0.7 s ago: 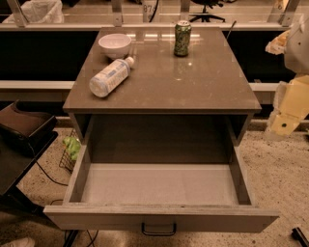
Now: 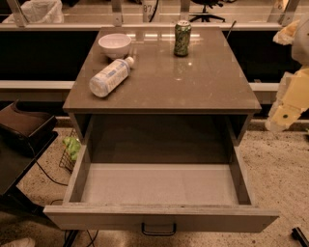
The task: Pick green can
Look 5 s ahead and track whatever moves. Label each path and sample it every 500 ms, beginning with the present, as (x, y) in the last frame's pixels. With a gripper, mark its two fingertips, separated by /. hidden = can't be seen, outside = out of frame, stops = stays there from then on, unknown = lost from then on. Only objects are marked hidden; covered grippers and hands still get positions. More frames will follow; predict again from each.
robot gripper: (273, 130)/(268, 124) (270, 106)/(267, 101) (267, 81)/(266, 78) (231, 76)/(231, 72) (218, 75)/(218, 71) (210, 74)/(211, 70) (193, 69)/(193, 65) (190, 62)/(191, 59) (188, 56)/(189, 53) (183, 51)/(185, 48) (177, 44)/(182, 40)

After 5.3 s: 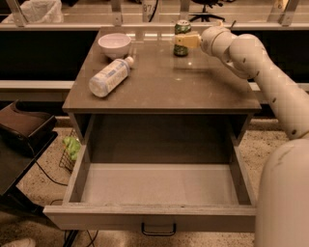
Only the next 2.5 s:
robot gripper: (173, 40)/(180, 34) (171, 38)/(178, 31) (171, 35)/(178, 29) (172, 32)/(180, 28) stops

